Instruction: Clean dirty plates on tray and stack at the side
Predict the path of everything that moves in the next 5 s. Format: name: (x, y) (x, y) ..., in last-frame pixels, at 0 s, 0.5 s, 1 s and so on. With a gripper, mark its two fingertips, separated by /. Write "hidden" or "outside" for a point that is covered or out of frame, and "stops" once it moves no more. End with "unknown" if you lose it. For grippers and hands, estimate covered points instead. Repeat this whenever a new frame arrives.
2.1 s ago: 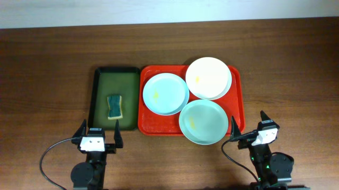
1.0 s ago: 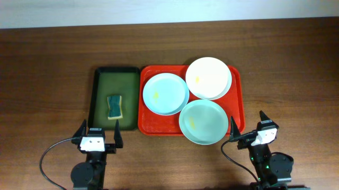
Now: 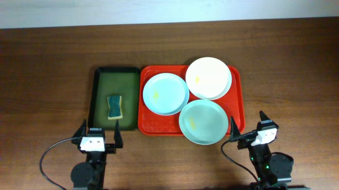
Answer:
green and yellow sponge: (115, 107) (115, 107) (115, 107) (115, 107) (115, 107) (115, 107) (115, 107) (115, 107) (115, 107) (115, 107) (109, 99)
robot's left gripper: (86, 121)/(116, 122) (86, 121)/(116, 122) (86, 121)/(116, 122) (91, 120)/(120, 123) (96, 113)/(126, 121) (104, 88)/(132, 94) (110, 89)/(111, 89) (109, 97)/(117, 96) (110, 106)/(118, 105) (112, 108)/(118, 107) (110, 97)/(110, 97)

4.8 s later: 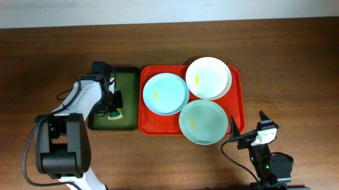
green and yellow sponge: (115, 107) (100, 87) (103, 94) (106, 96) (108, 93) (109, 92) (110, 92) stops
robot's left gripper: (115, 109)/(115, 109) (100, 88)/(100, 88) (103, 95)/(103, 95) (103, 95)/(103, 95) (104, 92)/(104, 92) (108, 90)/(108, 90) (109, 92)/(109, 92) stops

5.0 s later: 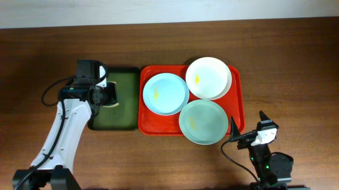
green and yellow sponge: (111, 94) (119, 91) (138, 84) (150, 81) (150, 82) (150, 82) (149, 83) (149, 86) (151, 91) (151, 79) (151, 90)
robot's left gripper: (109, 94)/(109, 94) (118, 90)/(118, 90) (139, 76)/(139, 76) (151, 81)/(151, 81) (151, 82)/(151, 82) (151, 82)/(151, 82) (151, 82)/(151, 82) (151, 85)/(151, 85) (155, 92)/(155, 92) (154, 79)/(154, 79) (153, 91)/(153, 91)
robot's right gripper: (232, 117)/(259, 111) (227, 117)/(253, 109) (214, 81)/(219, 83) (191, 88)/(200, 88) (189, 87)/(194, 87) (189, 92)/(192, 93) (188, 97)/(190, 98) stops

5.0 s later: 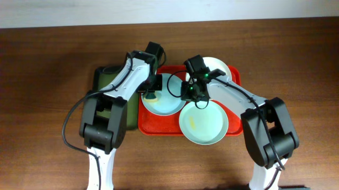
green and yellow sponge: (151, 90) (153, 86) (163, 93) (140, 90) (116, 99) (111, 108) stops
light blue plate: (164, 94) (164, 94) (164, 94) (164, 94) (164, 94) (164, 94) (164, 94) (163, 96) (158, 83) (132, 76) (119, 50)
robot's left gripper: (153, 91)/(153, 91) (161, 87)/(161, 87) (159, 93)/(159, 93) (154, 84)/(154, 84) (111, 100)/(111, 100) (81, 77)/(103, 68) (47, 77)/(75, 61) stops
robot's right gripper: (187, 97)/(187, 97) (188, 97)/(188, 97) (188, 97)/(188, 97) (187, 97)/(188, 97) (186, 97)/(189, 97) (184, 96)/(191, 97) (185, 96)/(189, 97) (185, 100)/(186, 100) (183, 85)/(183, 85) (152, 74)/(152, 74) (136, 44)/(136, 44)

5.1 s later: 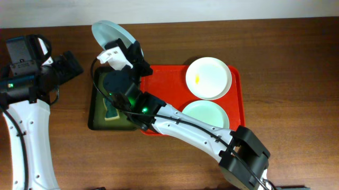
light blue plate: (118, 43) (119, 44) (127, 69) (177, 77) (227, 86) (267, 94) stops
robot's right gripper: (136, 43)/(137, 43) (137, 43)/(137, 43) (150, 63)/(150, 63) (191, 82)/(191, 82) (263, 86)/(263, 86) (290, 106)/(290, 106) (283, 102)/(297, 114) (256, 114)/(269, 122) (228, 123)/(239, 124) (224, 124)/(234, 125) (226, 125)/(233, 127)

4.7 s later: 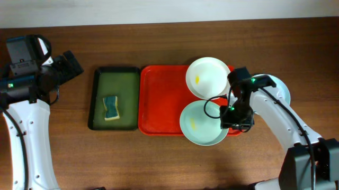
pale green plate: (204, 123) (205, 123) (203, 123) (195, 122) (183, 118) (175, 110) stops
robot's right gripper: (221, 127)/(231, 127) (226, 124)/(231, 125) (229, 126)/(229, 126) (219, 127)/(219, 127) (203, 121)/(203, 121) (199, 110)/(199, 110) (201, 107)/(201, 107) (194, 102)/(209, 104) (202, 99)/(204, 99) (199, 105)/(209, 105) (198, 107)/(204, 107)

